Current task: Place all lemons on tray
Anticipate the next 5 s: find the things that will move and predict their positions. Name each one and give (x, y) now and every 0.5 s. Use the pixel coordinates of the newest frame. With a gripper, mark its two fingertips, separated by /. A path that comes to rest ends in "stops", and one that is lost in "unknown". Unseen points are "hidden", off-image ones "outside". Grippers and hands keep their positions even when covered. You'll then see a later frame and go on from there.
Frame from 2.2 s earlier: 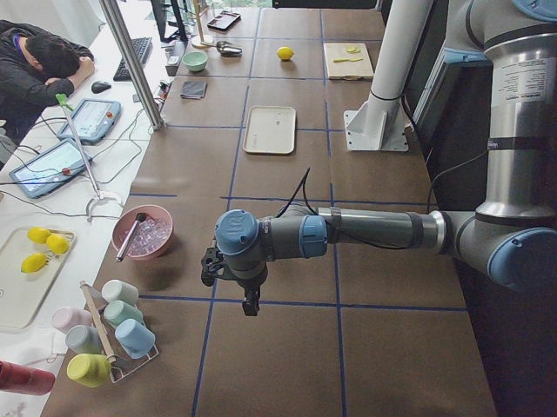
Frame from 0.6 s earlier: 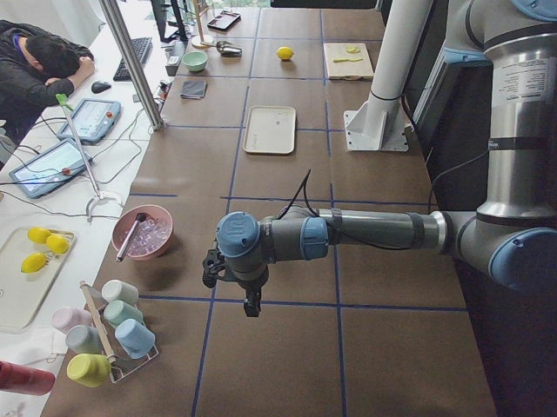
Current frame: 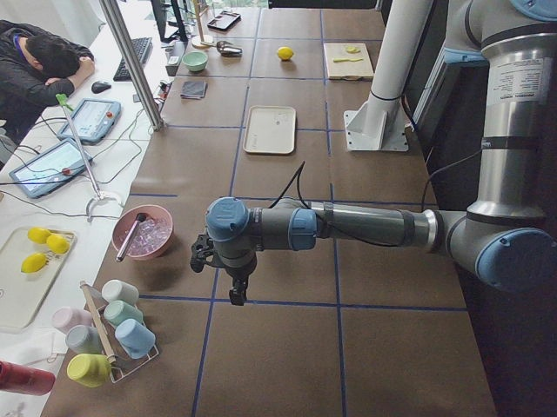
yellow lemon: (285, 53) (285, 53) (285, 53) (285, 53) (284, 52) (284, 50) (281, 47) (277, 42) (278, 55) (281, 71) (280, 80)
robot's left gripper: (244, 299)/(250, 268) (240, 295)/(248, 264) (239, 293)/(247, 262) (239, 293)/(247, 262) (239, 293)/(247, 262) (239, 292)/(247, 261) (237, 277)/(246, 247) (249, 235)/(253, 210) (258, 222)/(259, 200) (264, 223)/(265, 202) (267, 234)/(268, 213)
robot's right gripper: (269, 9)/(269, 3) (274, 31)/(275, 24) (283, 48)/(283, 40) (286, 55)/(286, 46) (284, 58)/(284, 49) (284, 57)/(284, 51) (280, 43)/(281, 38) (274, 43)/(276, 37) (277, 58)/(279, 52) (279, 79)/(281, 72) (277, 90)/(279, 82)

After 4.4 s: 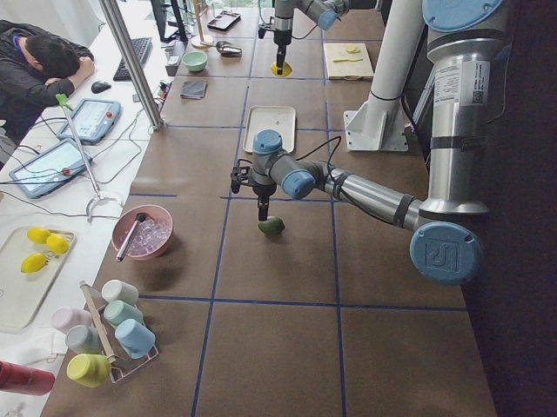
yellow lemon: (281, 69) (280, 77) (279, 86) (279, 95) (276, 104) (275, 109) (274, 113) stops
dark green lemon: (272, 226) (272, 226) (272, 226) (272, 226) (281, 199) (282, 178) (281, 160) (280, 141) (278, 137) (275, 133) (274, 133)
robot's left gripper: (263, 220)/(264, 199) (266, 231)/(267, 211) (270, 235)/(271, 215) (272, 232)/(272, 217) (282, 208)/(281, 194) (283, 185)/(282, 172) (283, 164)/(281, 152) (283, 148)/(280, 137) (274, 137)/(271, 127) stops
robot's right gripper: (279, 75)/(280, 68) (278, 87)/(280, 80) (277, 95)/(279, 87) (277, 102)/(278, 94) (275, 111)/(276, 103) (271, 117)/(272, 108) (269, 117)/(271, 106) (263, 96)/(266, 85) (263, 64)/(264, 54) (262, 47)/(262, 36) (265, 37)/(264, 26)

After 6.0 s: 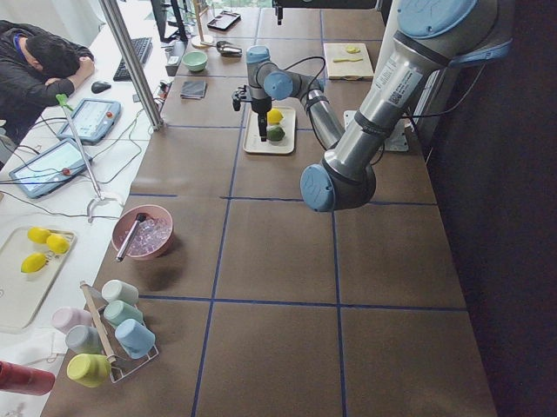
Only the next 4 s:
robot's left gripper: (264, 142)/(264, 127) (253, 174)/(258, 157) (244, 223)/(253, 202) (255, 268)/(262, 240) (263, 290)/(268, 261) (263, 303)/(269, 272) (259, 310)/(265, 279) (255, 313)/(262, 281) (254, 314)/(261, 283)
robot's right gripper: (278, 24)/(276, 15) (277, 19)/(275, 12) (274, 5)/outside (276, 1)/outside (278, 4)/outside stops

